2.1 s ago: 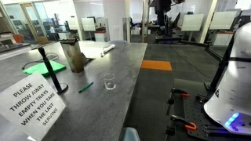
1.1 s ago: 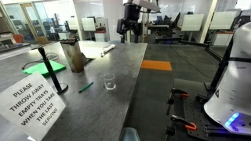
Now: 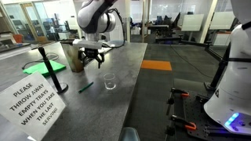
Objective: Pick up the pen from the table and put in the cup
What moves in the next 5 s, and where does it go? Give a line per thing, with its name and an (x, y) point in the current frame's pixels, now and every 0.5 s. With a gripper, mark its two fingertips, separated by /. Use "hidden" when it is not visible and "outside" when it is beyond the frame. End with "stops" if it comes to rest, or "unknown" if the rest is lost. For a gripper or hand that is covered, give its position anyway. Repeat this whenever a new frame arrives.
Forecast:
green pen: (86, 87) (86, 87) (86, 87) (86, 87) (86, 87) (87, 87) (87, 87) (87, 87) (87, 88) (86, 80) (88, 70)
gripper: (99, 68)/(85, 66) (94, 77)/(82, 75) (93, 82)/(83, 81) (94, 85)/(85, 84) (92, 86)/(87, 85) (88, 83)/(88, 83) (89, 82)/(86, 81) (92, 84)/(86, 83) (90, 84)/(89, 84) (89, 78)/(88, 78) (92, 61)/(91, 61)

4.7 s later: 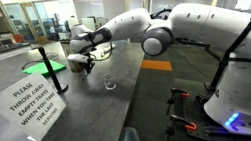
green pen: (87, 76) (88, 68) (89, 61) (89, 63) (89, 63) (89, 59) (93, 58) (100, 59) (106, 61) (110, 66) (111, 72)
gripper: (89, 73)/(88, 73) (92, 58)/(91, 58) (91, 55)/(90, 56) (89, 59)/(88, 59) (90, 59)/(88, 60) (89, 54)/(87, 54) (93, 54)/(92, 54) (101, 50)/(99, 50) (108, 57)/(106, 57) (111, 60)/(109, 60) (113, 65)/(112, 65)

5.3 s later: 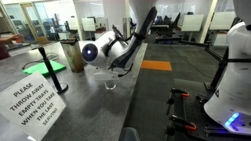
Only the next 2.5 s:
gripper: (113, 67)/(111, 67) (113, 67)/(107, 68) (113, 60)/(100, 61) (116, 64)/(103, 67) (118, 62)/(105, 66) (118, 61)/(105, 65)

